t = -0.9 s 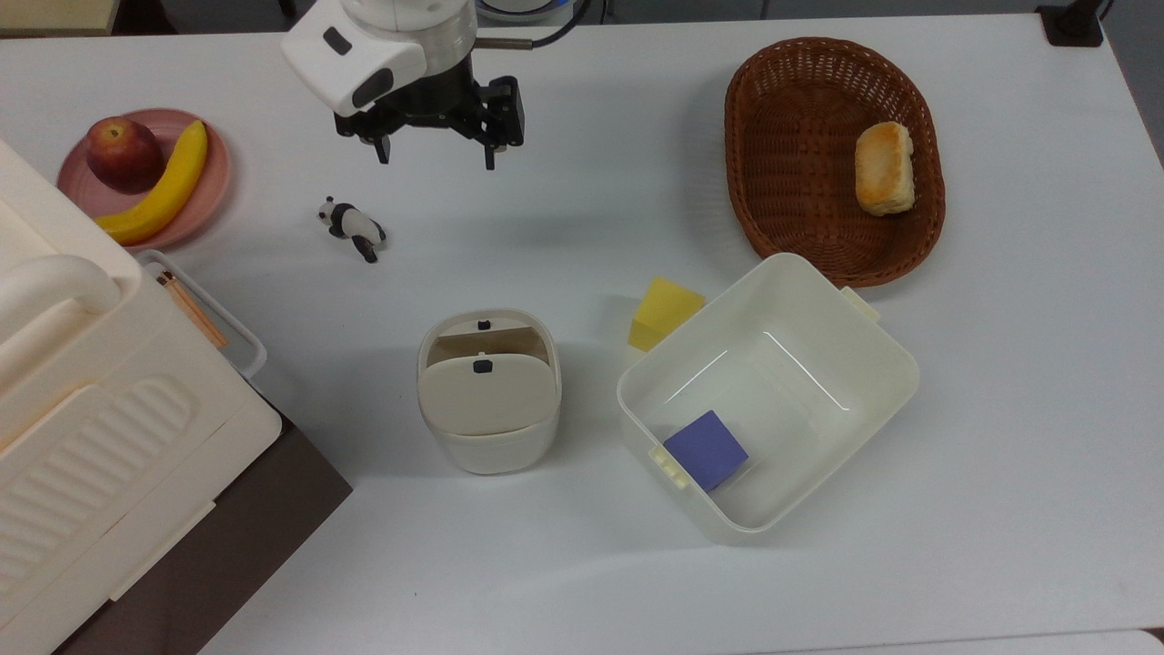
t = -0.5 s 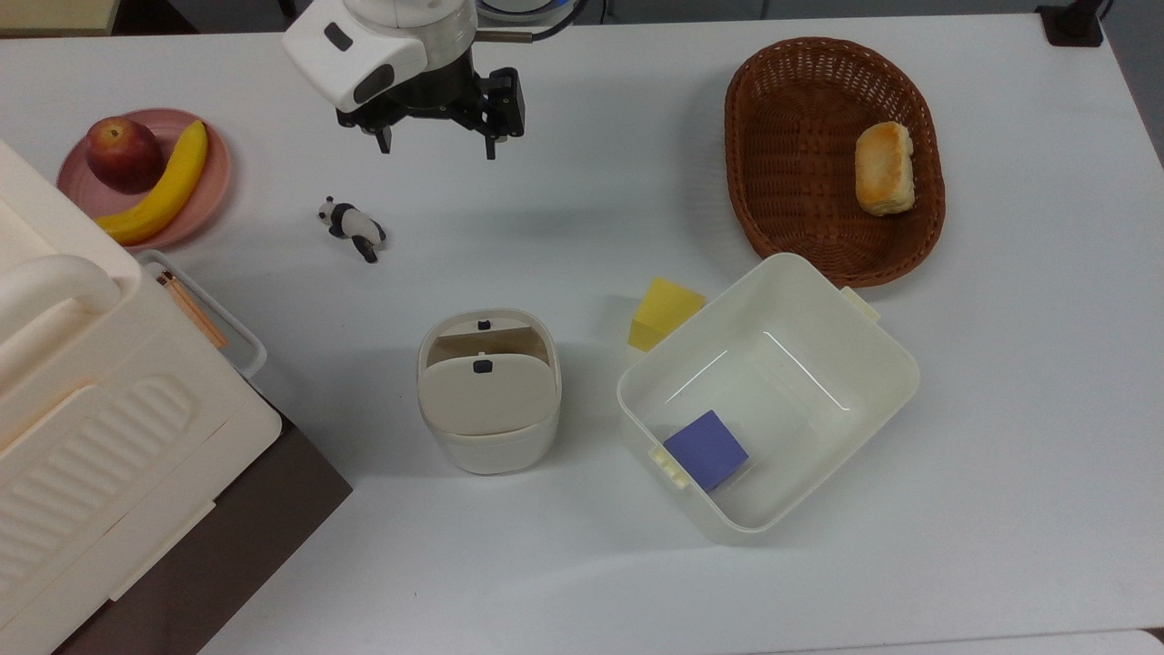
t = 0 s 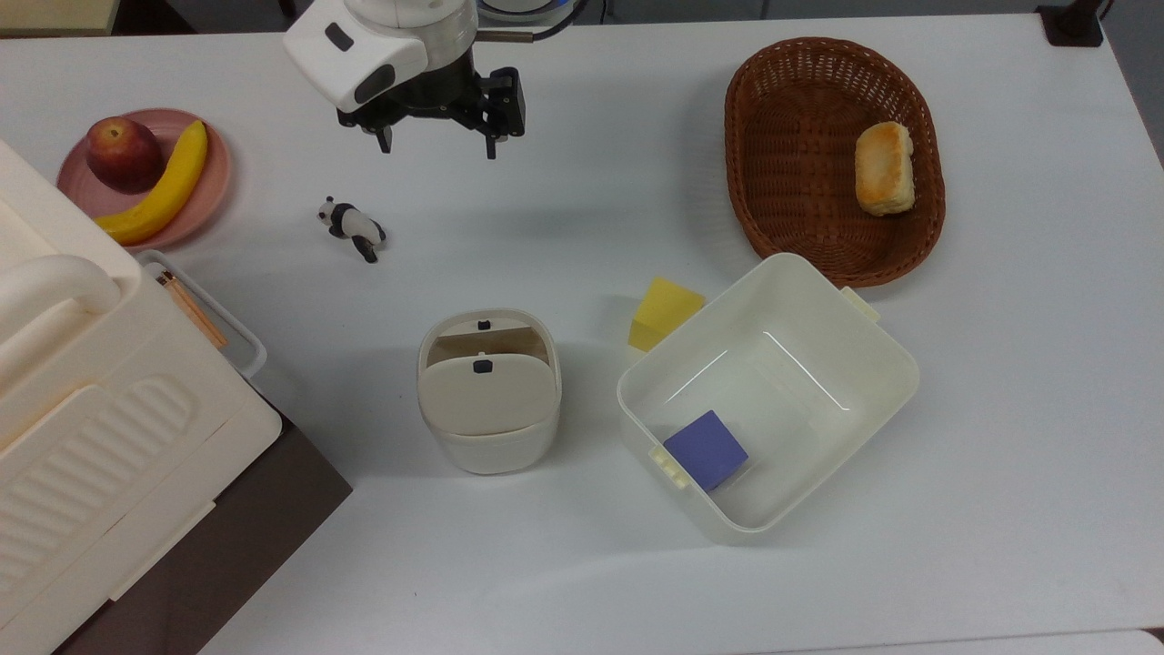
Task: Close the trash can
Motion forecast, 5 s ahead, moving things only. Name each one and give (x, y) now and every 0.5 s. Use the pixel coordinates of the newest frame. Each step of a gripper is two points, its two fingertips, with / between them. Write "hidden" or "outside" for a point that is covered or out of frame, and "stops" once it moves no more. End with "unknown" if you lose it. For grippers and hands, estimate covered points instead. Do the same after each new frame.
gripper: (393, 147)/(489, 152) (393, 147)/(489, 152) (382, 143)/(477, 151) (372, 143)/(467, 152) (365, 162)/(461, 170) (401, 252)/(427, 254) (439, 345)/(440, 345) (484, 404)/(485, 404) (474, 365)/(475, 365) (485, 365)/(486, 365) (485, 364)/(486, 364)

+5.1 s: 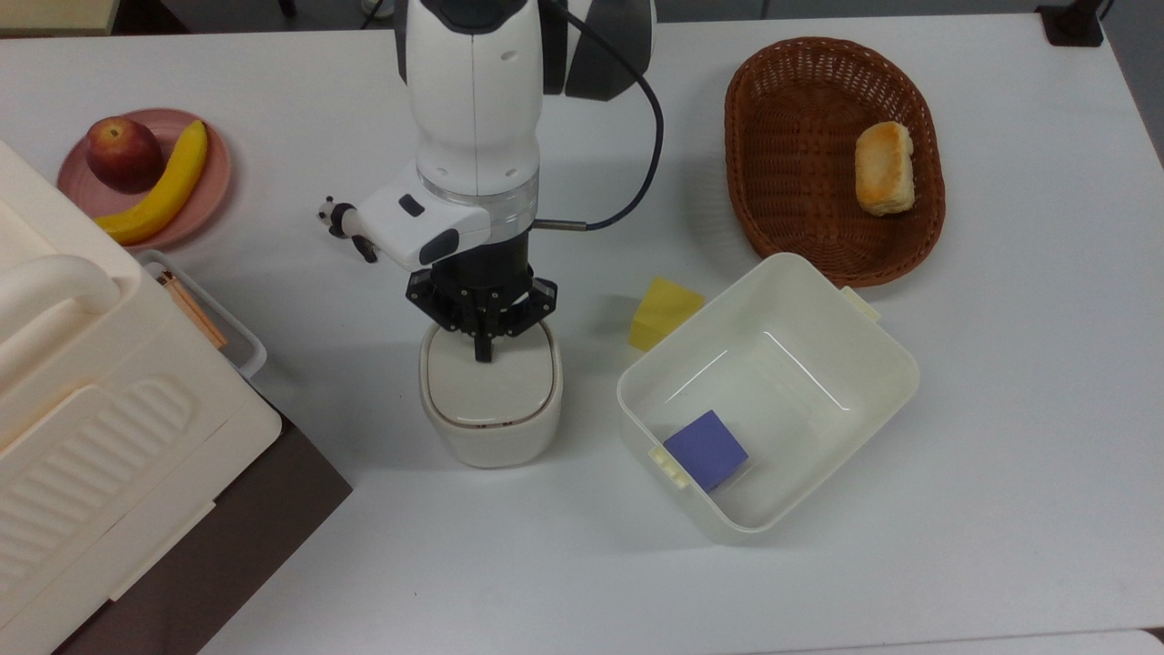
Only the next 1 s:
gripper: (486, 355)/(488, 355) (454, 248)/(516, 255) (432, 150)/(528, 162)

